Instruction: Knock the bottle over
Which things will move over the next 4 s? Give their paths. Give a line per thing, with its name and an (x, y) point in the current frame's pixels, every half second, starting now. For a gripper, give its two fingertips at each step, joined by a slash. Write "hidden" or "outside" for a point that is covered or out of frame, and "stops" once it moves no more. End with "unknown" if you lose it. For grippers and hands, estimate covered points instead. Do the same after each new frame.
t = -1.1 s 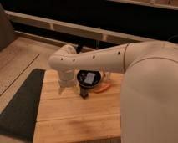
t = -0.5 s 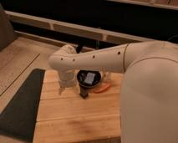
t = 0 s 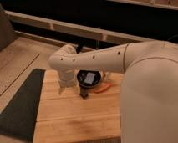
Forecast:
robot's right gripper: (62, 94)/(79, 93) (62, 94)/(79, 93) (62, 94)/(79, 93) (78, 91)/(95, 89) (88, 84)/(104, 82) (92, 84)/(108, 83) (97, 82)/(111, 81) (95, 83)/(108, 80) (102, 80)/(113, 75)

